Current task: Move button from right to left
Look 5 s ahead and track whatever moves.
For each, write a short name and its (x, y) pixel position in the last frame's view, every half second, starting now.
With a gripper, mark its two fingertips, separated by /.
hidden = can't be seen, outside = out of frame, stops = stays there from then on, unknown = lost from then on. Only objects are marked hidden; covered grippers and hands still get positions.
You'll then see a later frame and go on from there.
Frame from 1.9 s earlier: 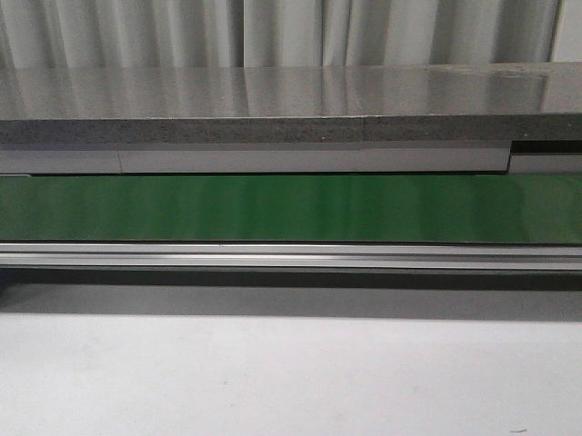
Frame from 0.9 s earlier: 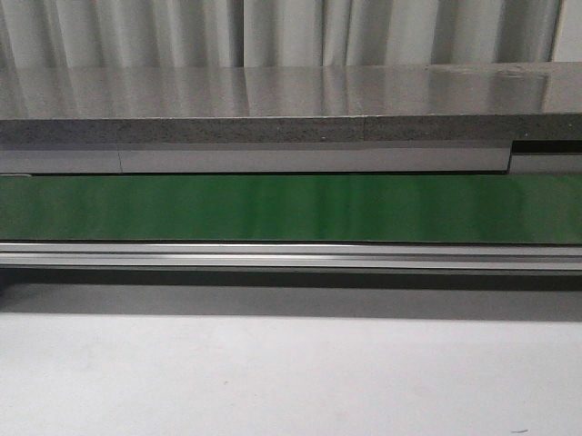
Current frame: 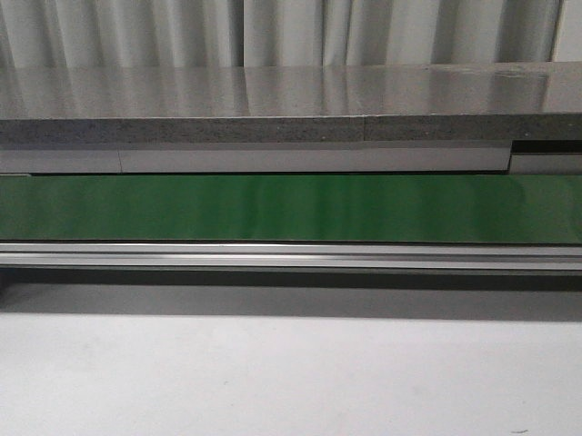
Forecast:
black push button with yellow cap: hidden hidden hidden hidden hidden hidden hidden hidden (577, 179) (557, 188) (519, 188)

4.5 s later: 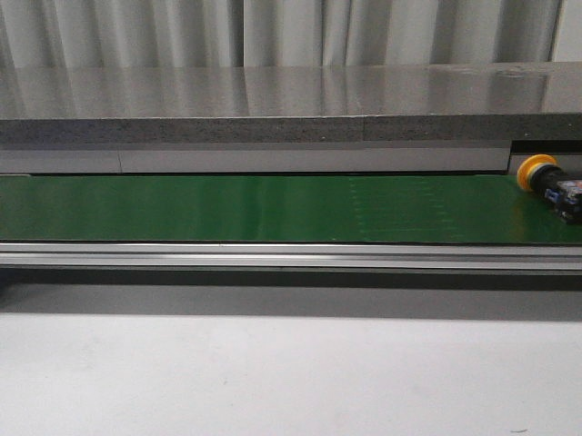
black push button with yellow cap: (557, 188) (519, 188) (481, 189) (441, 189) (401, 189) (362, 189) (323, 189) (285, 189) (247, 189) (208, 189) (167, 189)
black gripper: outside outside outside outside outside outside outside outside (18, 108)/(62, 89) (66, 133)/(167, 121) (94, 172)/(195, 165)

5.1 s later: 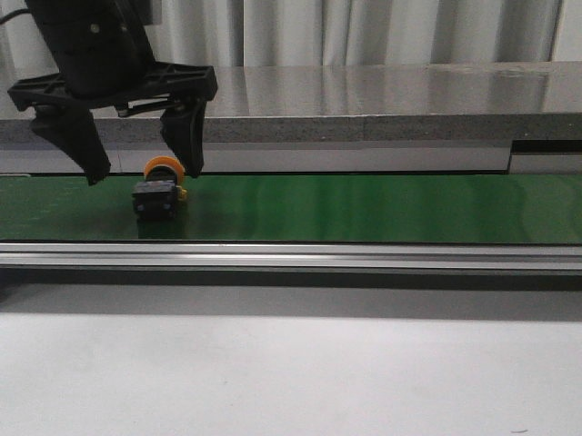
black push button with yellow cap: (159, 189) (144, 188) (66, 150) (20, 127) hidden hidden hidden hidden hidden hidden hidden
black gripper: (96, 183)/(195, 177) (115, 204)/(168, 200) (43, 171)/(88, 167) (0, 151)/(39, 147) outside outside outside outside (0, 54)/(11, 32) outside outside

